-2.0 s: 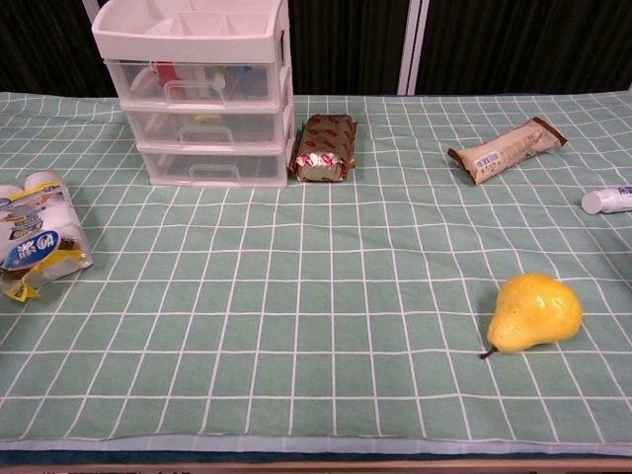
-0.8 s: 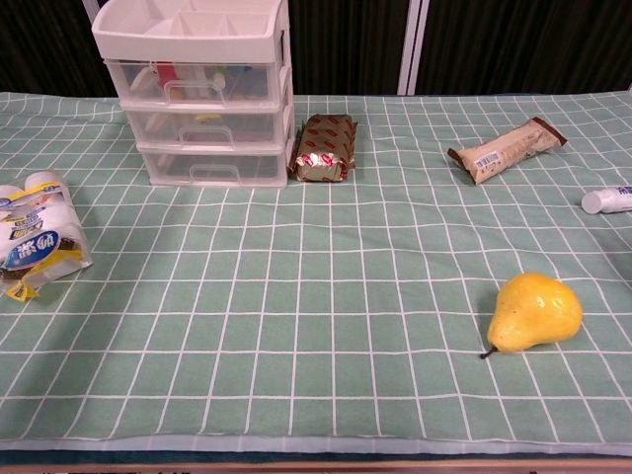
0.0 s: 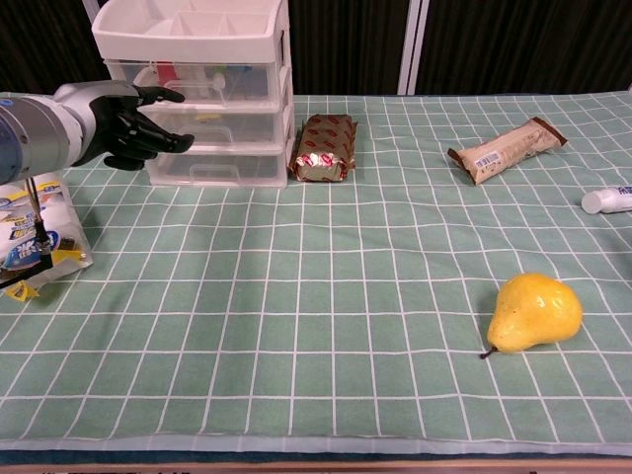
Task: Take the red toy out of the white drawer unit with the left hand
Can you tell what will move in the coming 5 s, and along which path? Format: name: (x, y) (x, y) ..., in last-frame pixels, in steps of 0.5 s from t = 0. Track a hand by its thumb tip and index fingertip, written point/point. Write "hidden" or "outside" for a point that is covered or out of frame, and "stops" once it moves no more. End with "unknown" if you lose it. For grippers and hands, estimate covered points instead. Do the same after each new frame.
red cup-shaped toy: (167, 75) (169, 75) (171, 75) (174, 77) (173, 80) (173, 82) (173, 82) (173, 82) (172, 83) (170, 92) (165, 110)
white drawer unit: (202, 91) (203, 91) (205, 91) (210, 92) (212, 93) (212, 94) (212, 94) (212, 94) (212, 94) (215, 94) (220, 96)
clear plastic drawer: (200, 75) (201, 75) (204, 75) (208, 77) (209, 81) (209, 83) (209, 83) (209, 83) (209, 85) (209, 95) (209, 114)
left robot hand: (192, 139)/(183, 99) (224, 137)/(215, 100) (235, 133)/(227, 103) (239, 129)/(236, 105) (237, 130)/(243, 112) (231, 133)/(241, 114) (213, 121)/(226, 100) (189, 98)/(202, 77) (178, 98)/(190, 82) (176, 107)/(187, 97) (174, 121)/(184, 120)

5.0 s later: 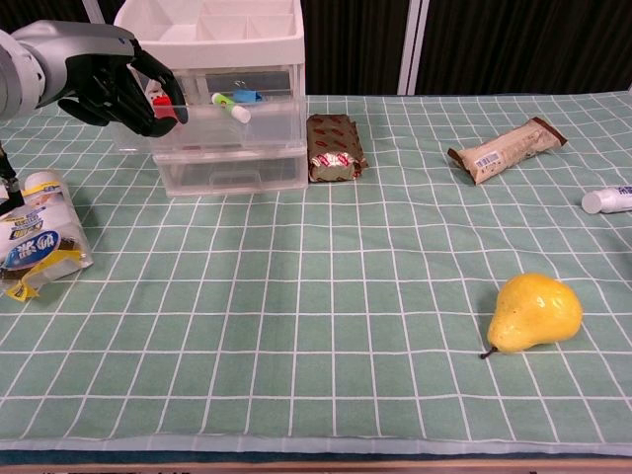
red cup-shaped toy: (165, 110) (163, 118) (165, 126) (165, 126) (165, 126) (165, 126) (165, 126) (163, 125) (176, 88) (153, 108) (121, 192)
clear plastic drawer: (209, 114) (209, 122) stops
left robot hand: (174, 121)/(184, 120) (171, 132)/(182, 130) (179, 138)/(191, 96) (146, 99)/(153, 73) (136, 97)/(143, 78) (153, 117)/(162, 99) (155, 124)/(165, 109) (156, 123)/(166, 111) (165, 86)/(178, 71) (137, 105)/(157, 89) (104, 193)/(127, 175)

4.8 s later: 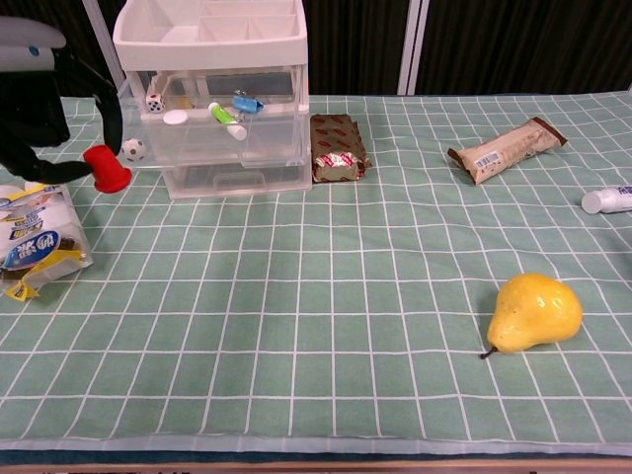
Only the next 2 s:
red cup-shaped toy: (108, 169) (142, 228) (173, 277) (178, 284) (179, 285)
left robot hand: (89, 169)/(114, 151) (128, 229)/(148, 212) (163, 280)/(177, 263) (166, 294)/(184, 258) (136, 241)/(173, 167)

